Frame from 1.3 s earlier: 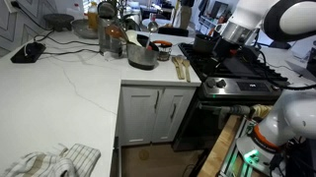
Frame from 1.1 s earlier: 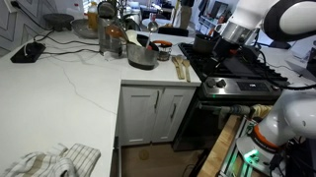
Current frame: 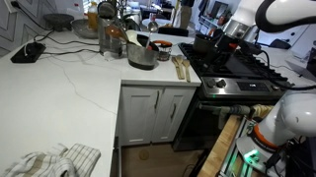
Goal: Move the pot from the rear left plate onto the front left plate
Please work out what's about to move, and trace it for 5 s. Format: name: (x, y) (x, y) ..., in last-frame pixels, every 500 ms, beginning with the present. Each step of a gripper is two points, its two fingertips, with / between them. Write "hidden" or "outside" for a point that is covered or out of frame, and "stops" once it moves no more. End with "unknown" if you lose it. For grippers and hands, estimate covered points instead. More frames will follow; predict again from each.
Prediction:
gripper: (214, 72)/(204, 72) (223, 68)/(210, 64) (222, 63)/(209, 58) (222, 61)/(209, 55) (220, 60)/(208, 52) (215, 57)/(208, 48) (217, 53)/(214, 44) (218, 49)/(216, 41) (215, 48)/(213, 40) (212, 47)/(211, 42) (210, 46)/(210, 44)

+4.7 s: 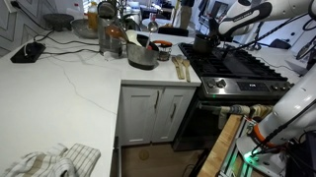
dark saucepan: (204, 43) (204, 43) (204, 43) (206, 45) (207, 47) (208, 49) (208, 50) (211, 52) (213, 53) (215, 54) (216, 55)
gripper: (211, 47)/(210, 42) (210, 46)/(210, 45) (210, 47)/(210, 47) (212, 48)/(212, 48) (214, 50)/(214, 49) (216, 51)/(216, 50) (217, 52)/(217, 52) (221, 54)/(221, 53) (224, 55)/(224, 55) (227, 56)/(226, 56) (227, 57)/(227, 56)

